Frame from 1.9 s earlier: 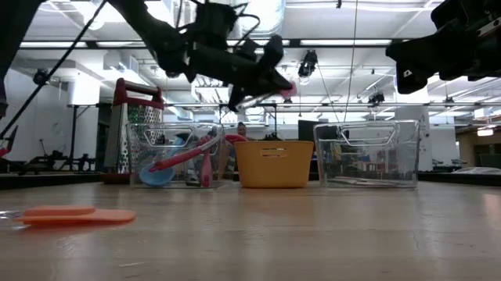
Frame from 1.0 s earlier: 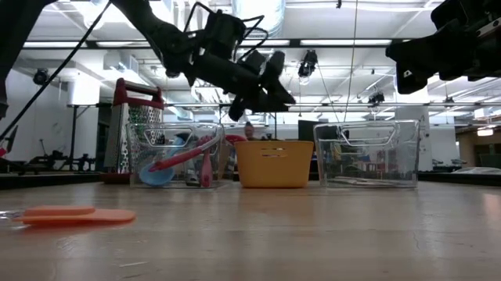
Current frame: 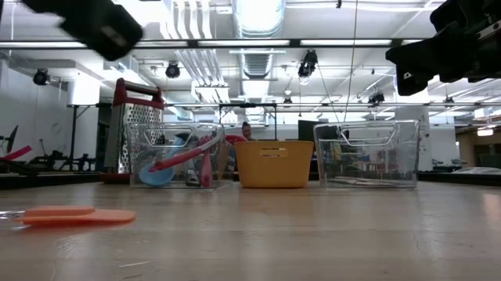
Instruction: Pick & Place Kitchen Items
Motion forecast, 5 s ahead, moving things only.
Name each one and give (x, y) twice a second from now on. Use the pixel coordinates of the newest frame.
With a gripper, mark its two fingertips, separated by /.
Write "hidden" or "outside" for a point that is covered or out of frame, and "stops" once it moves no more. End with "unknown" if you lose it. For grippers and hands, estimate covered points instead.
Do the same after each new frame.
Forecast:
orange spatula with clear handle: (67, 215) (67, 215) (67, 215) (67, 215) (69, 218) (68, 220) (67, 221) (67, 221) (69, 221) (65, 222) (56, 225)
robot's left gripper: (89, 29)/(57, 7) (35, 95)/outside (39, 169)/outside (42, 210)/outside (49, 226)/(25, 231) (56, 218)/(55, 218) (61, 168)/(39, 167) (104, 195)/(29, 211) (100, 218)/(52, 233) (82, 218)/(81, 218) (75, 158)/(55, 157)

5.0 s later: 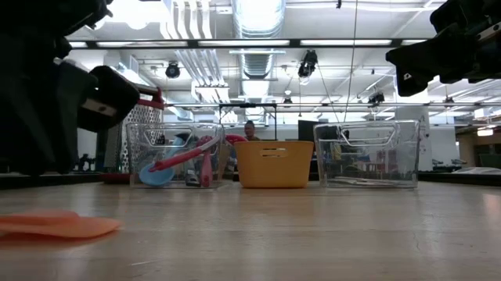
orange spatula with clear handle: (56, 225) (56, 225) (56, 224) (54, 223) (52, 221) (50, 220) (50, 220) (50, 220) (35, 177) (82, 122) (222, 50)
robot's left gripper: (75, 158)/(55, 157) (96, 175)/(12, 189) (95, 222)/(28, 248) (65, 253)/(64, 254) (16, 146)/(15, 146) outside outside outside outside outside (191, 80)/(190, 79)

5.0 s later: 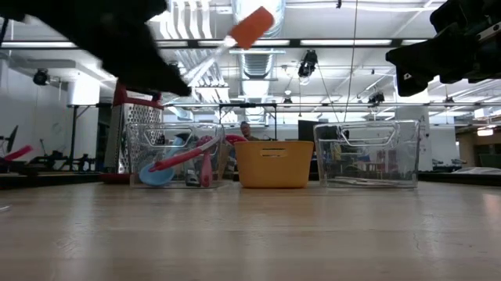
orange spatula with clear handle: (222, 50) (236, 99) (251, 148) (263, 187) (263, 188) stops
clear bin with colorful utensils: (178, 155) (181, 155) (184, 155) (188, 155) (185, 155) (179, 155) (184, 156) stops
robot's left gripper: (191, 80)/(190, 79) (236, 83)/(236, 83) (225, 111)/(224, 108) (268, 133)/(271, 128) (219, 145)/(211, 148) (193, 146)/(189, 159) (224, 120)/(218, 127) (257, 146)/(260, 150) (258, 169)/(266, 177) (252, 185)/(254, 188) (219, 201)/(219, 201)

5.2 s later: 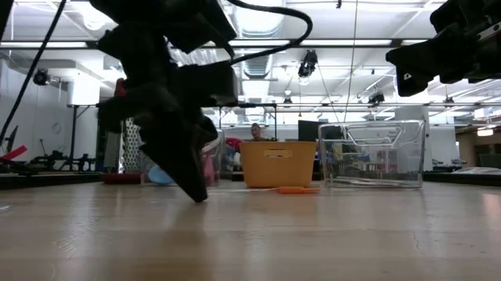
orange spatula with clear handle: (260, 190) (260, 190) (260, 190) (261, 190) (260, 189) (247, 187) (250, 162) (258, 131) (266, 100) hidden hidden
robot's left gripper: (187, 212)/(187, 212) (264, 152)/(263, 153) (284, 140)/(285, 138) (293, 165)/(296, 167) (291, 187)/(293, 189) (286, 181)/(286, 181) (262, 111)/(261, 110) (272, 61)/(273, 59) (281, 77)/(283, 74) (284, 103)/(288, 100) (289, 71)/(290, 62)

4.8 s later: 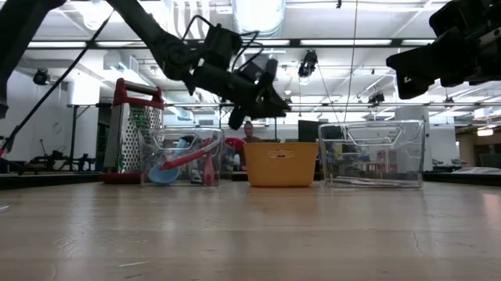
yellow spatula with clear handle: (3, 208) (3, 208) (3, 208) (4, 208) (6, 206) (7, 207) hidden hidden (69, 109) (117, 100) (197, 86)
robot's left gripper: (286, 98)/(291, 92) (222, 60)/(212, 48) outside outside outside outside outside outside (47, 74)/(47, 74) (174, 8)/(174, 8) (261, 15)/(261, 15)

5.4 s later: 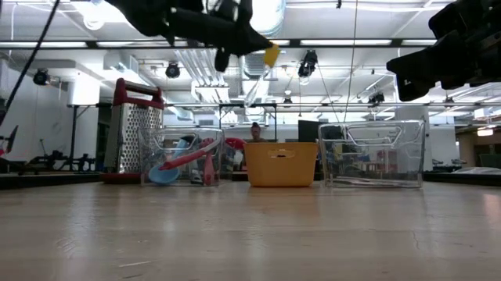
robot's left gripper: (268, 29)/(268, 29) (291, 73)/(291, 73) (285, 87)/(290, 83) (256, 56)/(256, 56) (170, 59)/(169, 59) (141, 69)/(141, 69) (128, 61)/(128, 61) (120, 72)/(120, 71) (122, 76)/(120, 75) stops
robot's right gripper: (389, 64)/(389, 65) (389, 64)/(389, 64) (389, 64)/(389, 65) (389, 65)/(389, 65) (389, 64)/(389, 65) (389, 64)/(389, 65) (389, 34)/(389, 34) (403, 42)/(403, 42) (404, 51)/(404, 51) stops

